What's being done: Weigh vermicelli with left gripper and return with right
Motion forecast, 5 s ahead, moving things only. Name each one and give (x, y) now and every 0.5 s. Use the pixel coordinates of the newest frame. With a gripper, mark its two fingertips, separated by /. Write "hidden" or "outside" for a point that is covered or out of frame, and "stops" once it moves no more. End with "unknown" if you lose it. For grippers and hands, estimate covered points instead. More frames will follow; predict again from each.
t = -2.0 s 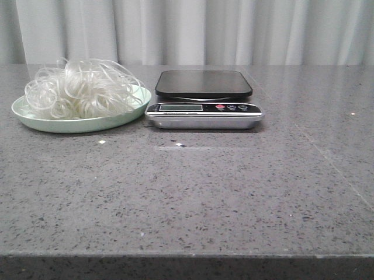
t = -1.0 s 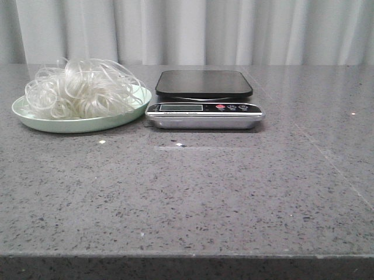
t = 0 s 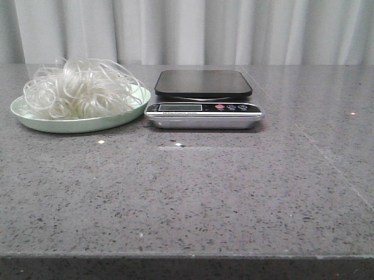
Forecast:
white vermicelli bundle: (82, 90) (82, 90) (82, 90) (81, 92) (86, 64) (130, 64) (174, 64) (209, 64) stops
left gripper: outside outside (45, 27)/(94, 24) (56, 76)/(109, 79) (71, 42)/(98, 43) outside outside outside outside outside outside

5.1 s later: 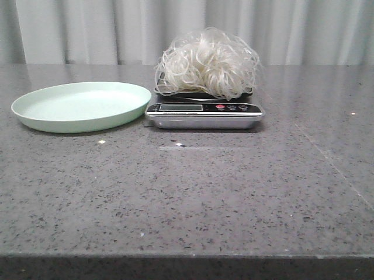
white vermicelli bundle: (209, 64) (209, 64) (209, 64) (209, 64) (208, 65) (196, 56) (153, 2) (87, 70) (95, 88) stops
right gripper: outside outside outside outside outside (186, 54)/(235, 52) outside (75, 41)/(108, 41) (78, 17)/(131, 26) outside outside

